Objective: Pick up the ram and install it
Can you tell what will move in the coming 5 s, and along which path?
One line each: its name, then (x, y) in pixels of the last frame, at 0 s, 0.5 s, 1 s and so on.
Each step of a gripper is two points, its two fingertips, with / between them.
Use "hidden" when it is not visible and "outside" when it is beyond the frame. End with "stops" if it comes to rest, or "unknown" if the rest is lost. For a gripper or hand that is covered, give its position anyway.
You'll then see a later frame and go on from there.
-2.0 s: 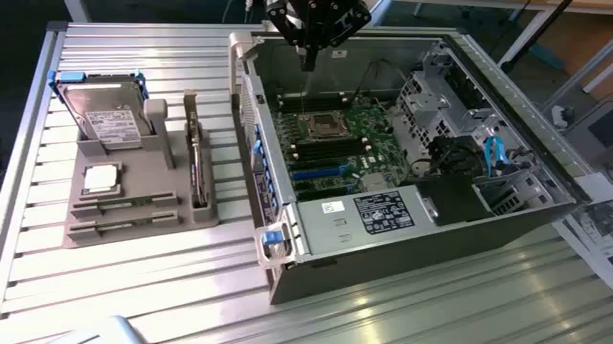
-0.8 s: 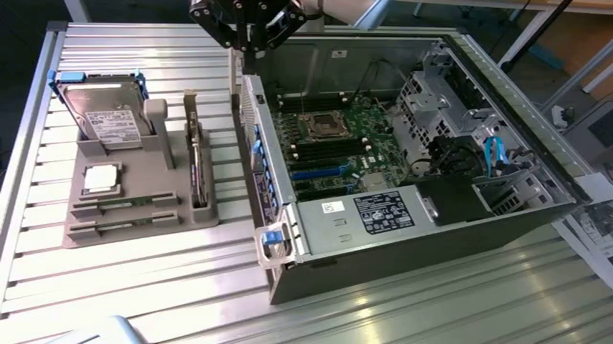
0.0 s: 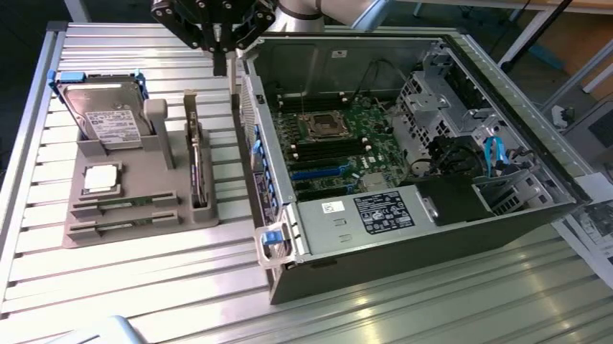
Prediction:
black robot gripper: (216, 76)/(224, 76) (189, 78)/(197, 78) (161, 79)/(170, 79) (135, 80)/(144, 80) (122, 81)/(131, 81) (118, 86)/(127, 86) (117, 93)/(126, 92) (116, 105)/(126, 104) (115, 116)/(126, 115) (114, 125)/(125, 124) (113, 134)/(125, 133)

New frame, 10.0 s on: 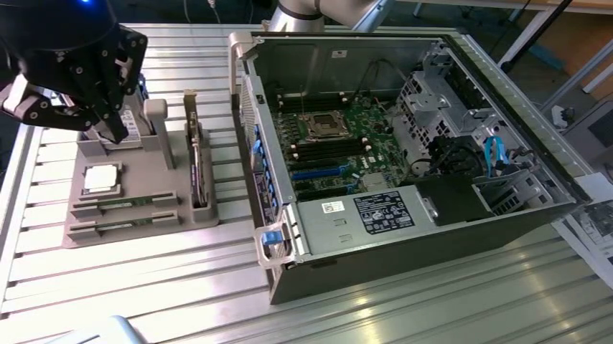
black robot gripper: (115, 142)/(125, 137) (116, 142)/(125, 136) (116, 142)/(124, 135) (116, 142)/(123, 135) (116, 142)/(122, 135) (116, 142)/(121, 134) (117, 147)/(121, 136) (118, 154)/(122, 140) (119, 160)/(124, 144) (120, 167)/(125, 148) (121, 174)/(126, 152)

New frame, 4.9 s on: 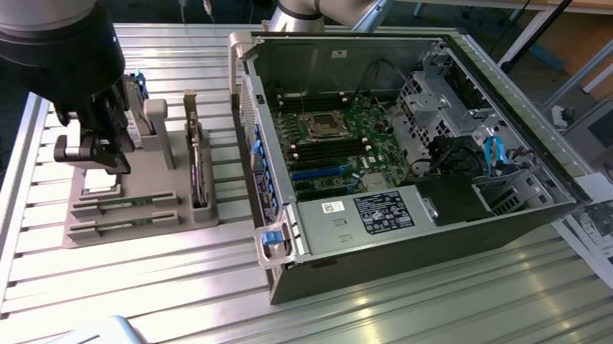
black robot gripper: (121, 173)/(125, 151) (123, 179)/(128, 157) (126, 185)/(130, 163) (127, 189)/(131, 167) (128, 194)/(132, 172) (129, 199)/(133, 178) (130, 203)/(134, 182) (131, 209)/(135, 188) (132, 217)/(136, 196) (133, 224)/(137, 203) (134, 231)/(138, 210)

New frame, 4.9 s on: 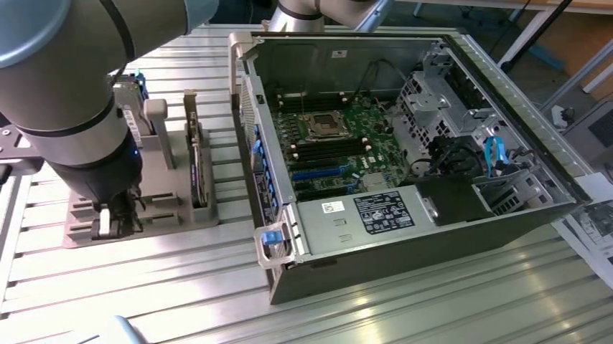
black robot gripper: (134, 230)/(138, 209) (134, 232)/(137, 211) (133, 233)/(136, 212) (133, 235)/(136, 214) (132, 236)/(135, 215) (130, 234)/(132, 218) (127, 232)/(129, 220) stops

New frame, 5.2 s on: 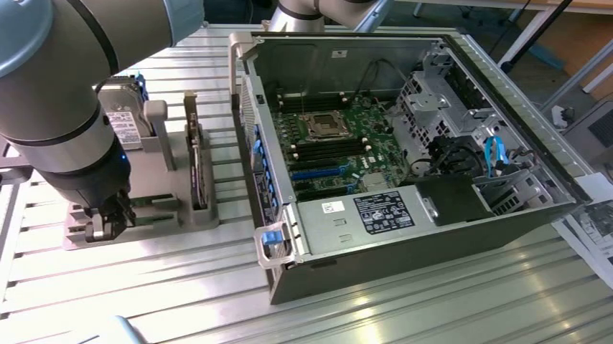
green RAM stick: (122, 223) (120, 220) (117, 216) (115, 212) (111, 209) (107, 204) (102, 198) (97, 191) (91, 183) (83, 172) (75, 160)
black robot gripper: (126, 226)/(127, 222) (125, 223)/(126, 219) (122, 219)/(123, 216) (119, 216)/(120, 212) (117, 212)/(118, 208) (114, 207)/(115, 204) (109, 201)/(110, 196) (104, 193)/(105, 189) (99, 185)/(100, 180) (91, 174)/(92, 169) (83, 163)/(84, 158)

